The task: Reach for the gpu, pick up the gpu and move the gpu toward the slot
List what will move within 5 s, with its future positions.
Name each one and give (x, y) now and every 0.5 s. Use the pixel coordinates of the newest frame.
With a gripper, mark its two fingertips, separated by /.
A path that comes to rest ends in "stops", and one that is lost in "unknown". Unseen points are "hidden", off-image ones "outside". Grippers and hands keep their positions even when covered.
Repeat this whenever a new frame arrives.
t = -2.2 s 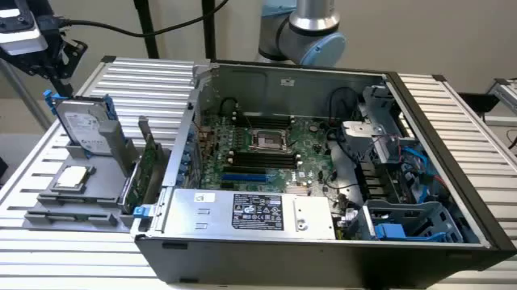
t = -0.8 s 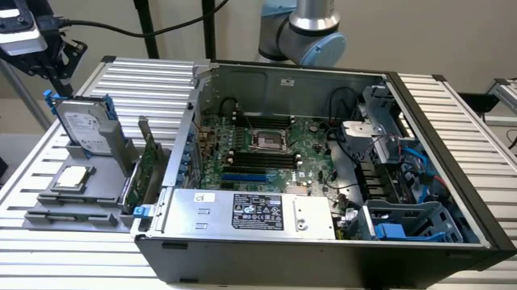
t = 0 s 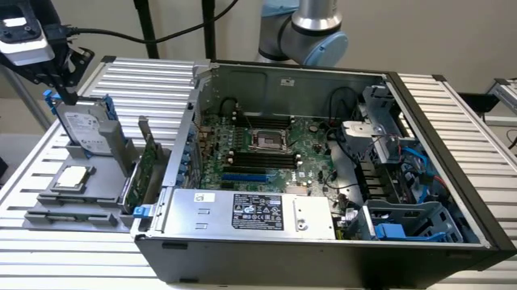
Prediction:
black two-finger gripper: (69, 105)/(74, 104) (76, 110)/(82, 109) (84, 115)/(90, 115) (93, 122)/(98, 122) (99, 130)/(105, 129) (107, 137)/(112, 137) (116, 144)/(121, 143) (120, 146)/(126, 145) (120, 146)/(126, 145) (120, 146)/(126, 145) (116, 145)/(129, 145)

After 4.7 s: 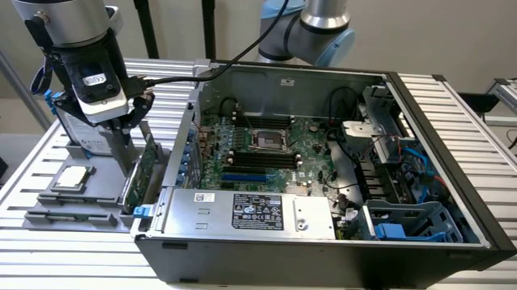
black two-finger gripper: (120, 146)/(126, 145) (113, 145)/(132, 144) (110, 146)/(135, 145) (108, 148)/(136, 147) (109, 151)/(137, 150) (111, 154)/(138, 153) (112, 158)/(139, 157) (114, 161)/(140, 160) (116, 164)/(142, 163) (117, 167)/(143, 166) (119, 170)/(144, 169)

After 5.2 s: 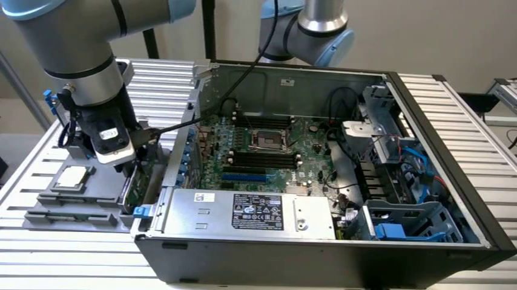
green graphics card: (140, 175) (139, 175) (139, 175) (139, 175) (137, 175) (137, 175) (137, 174) (137, 173) (135, 171) (134, 167) (131, 161)
black two-finger gripper: (120, 172)/(145, 170) (123, 173)/(144, 171) (126, 174)/(143, 173) (129, 175)/(142, 175) (132, 176)/(141, 175) (132, 176)/(141, 175) (132, 175)/(141, 174) (131, 174)/(140, 173) (130, 171)/(139, 170) (128, 165)/(137, 165) (126, 159)/(135, 158)

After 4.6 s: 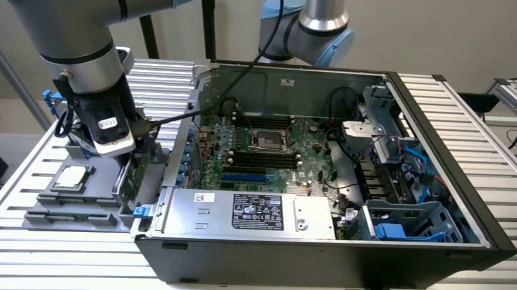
green graphics card: (133, 166) (131, 160) (128, 153) (125, 146) (124, 137) (124, 128) (131, 118) (141, 110) (156, 104) (172, 104) (188, 106)
black two-finger gripper: (128, 164)/(137, 164) (125, 157)/(135, 156) (122, 149)/(132, 148) (119, 140)/(130, 139) (118, 130)/(129, 129) (117, 119)/(129, 118) (123, 107)/(137, 106) (134, 96)/(148, 95) (149, 90)/(163, 90) (167, 90)/(180, 90) (184, 92)/(197, 93)

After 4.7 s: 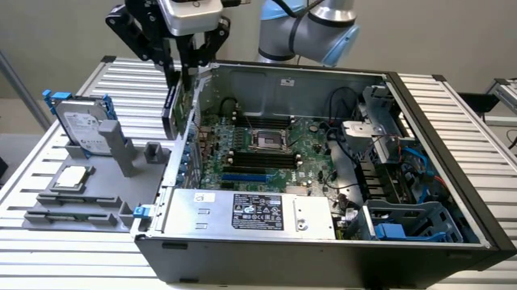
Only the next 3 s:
green graphics card: (179, 104) (195, 108) (211, 111) (228, 115) (245, 119) (261, 121) (276, 122)
black two-finger gripper: (174, 89)/(187, 90) (191, 93)/(203, 94) (207, 97)/(220, 98) (224, 102)/(237, 102) (241, 105)/(253, 106) (256, 107)/(269, 108) (272, 108)/(284, 110)

